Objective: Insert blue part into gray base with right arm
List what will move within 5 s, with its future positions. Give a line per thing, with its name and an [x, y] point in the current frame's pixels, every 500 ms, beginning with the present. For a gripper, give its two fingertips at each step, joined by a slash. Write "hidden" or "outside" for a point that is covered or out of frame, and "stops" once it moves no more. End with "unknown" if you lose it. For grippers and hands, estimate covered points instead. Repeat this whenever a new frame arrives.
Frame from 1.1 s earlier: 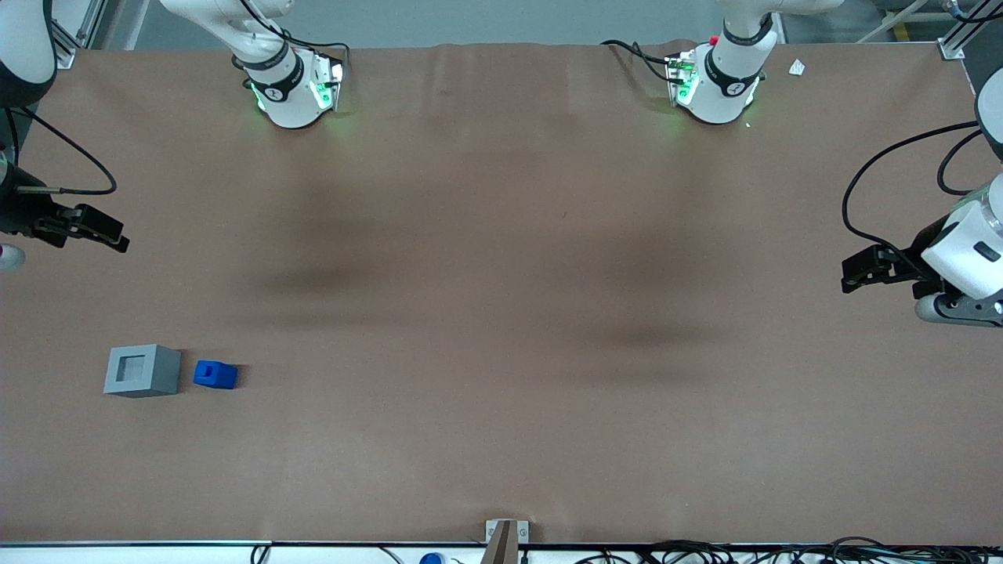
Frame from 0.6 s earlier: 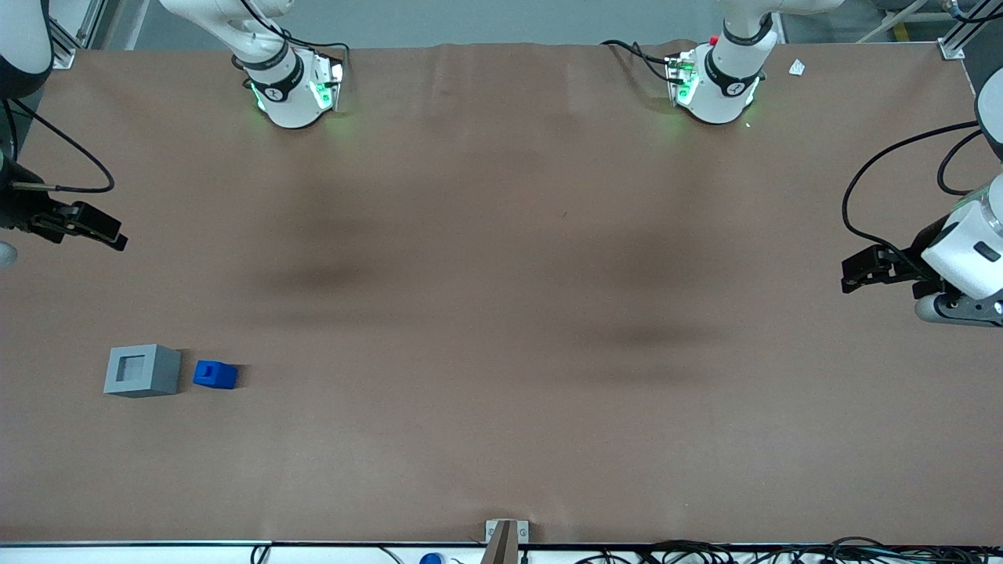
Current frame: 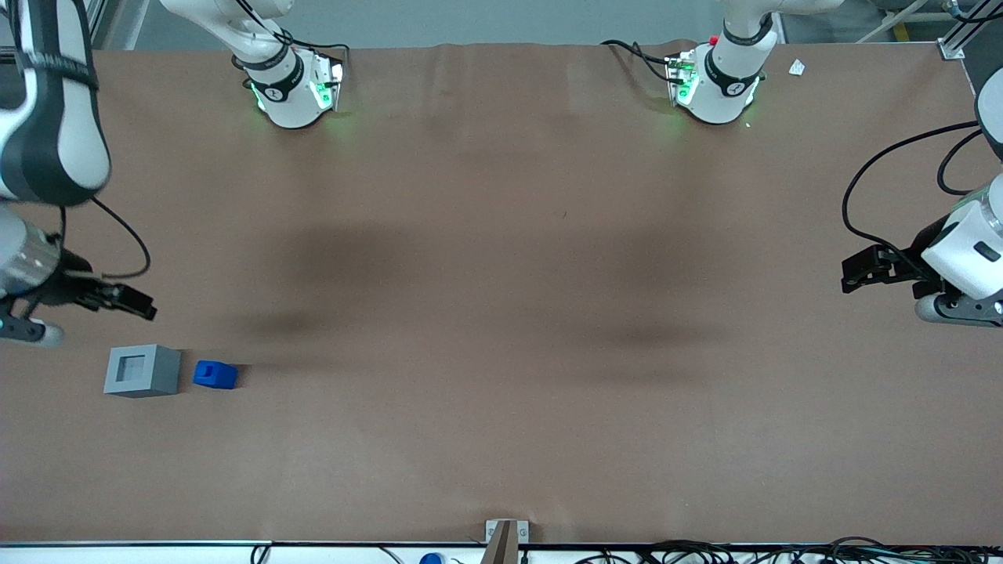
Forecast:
blue part: [215, 374] [215, 374] [215, 374] [215, 374] [194, 368] [130, 360] [122, 359] stops
gripper: [103, 307]/[152, 316] [157, 356]/[199, 364] [182, 371]/[222, 376] [202, 375]/[223, 377] [184, 367]/[207, 368] [112, 362]/[137, 359] [109, 360]/[133, 358] [107, 359]/[131, 358] [104, 363]/[128, 362] stops

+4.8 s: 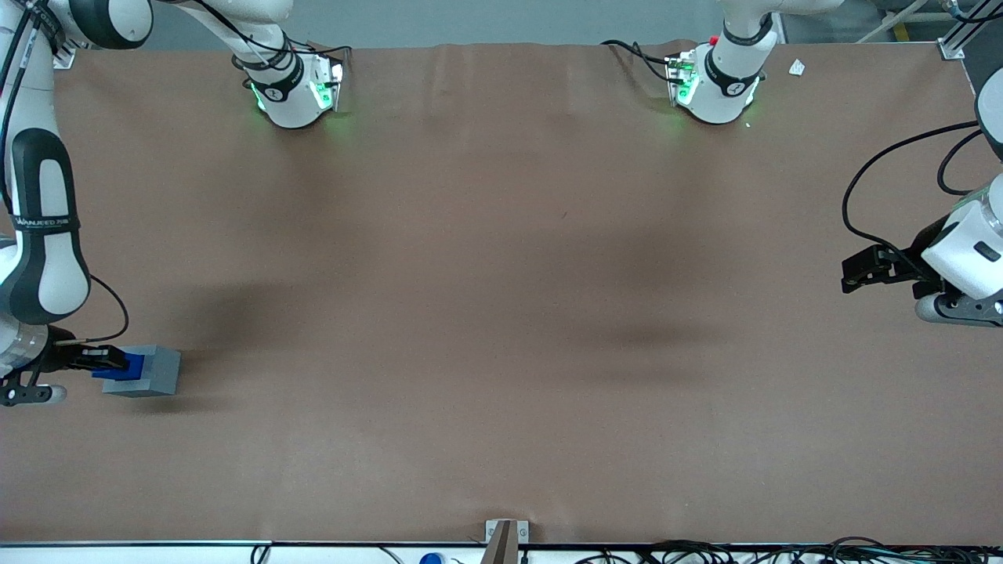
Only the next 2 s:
gripper: [104, 368]/[128, 367] [100, 372]/[133, 370] [67, 373]/[113, 371] [50, 289]/[102, 290] [57, 257]/[110, 261]

